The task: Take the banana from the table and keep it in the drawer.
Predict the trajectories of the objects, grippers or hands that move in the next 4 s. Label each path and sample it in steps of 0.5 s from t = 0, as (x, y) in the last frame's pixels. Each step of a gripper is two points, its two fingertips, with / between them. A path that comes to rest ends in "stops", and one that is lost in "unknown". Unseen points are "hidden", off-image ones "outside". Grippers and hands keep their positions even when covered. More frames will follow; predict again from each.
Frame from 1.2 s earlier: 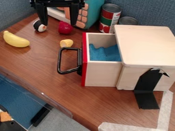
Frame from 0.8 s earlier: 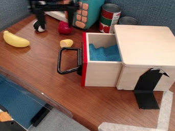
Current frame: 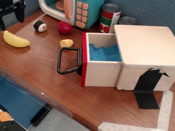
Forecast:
yellow toy banana: (16, 40) (16, 40) (17, 40) (19, 37) (16, 21) (30, 14) (51, 24) (71, 34) (91, 45)
black robot gripper: (3, 30)/(22, 22) (2, 40)/(20, 33) (6, 43)/(21, 36) (9, 42)/(21, 35) (5, 27)/(19, 20) (19, 19)/(35, 14) (41, 26)/(57, 24) (62, 35)/(78, 36) (83, 44)/(98, 48)

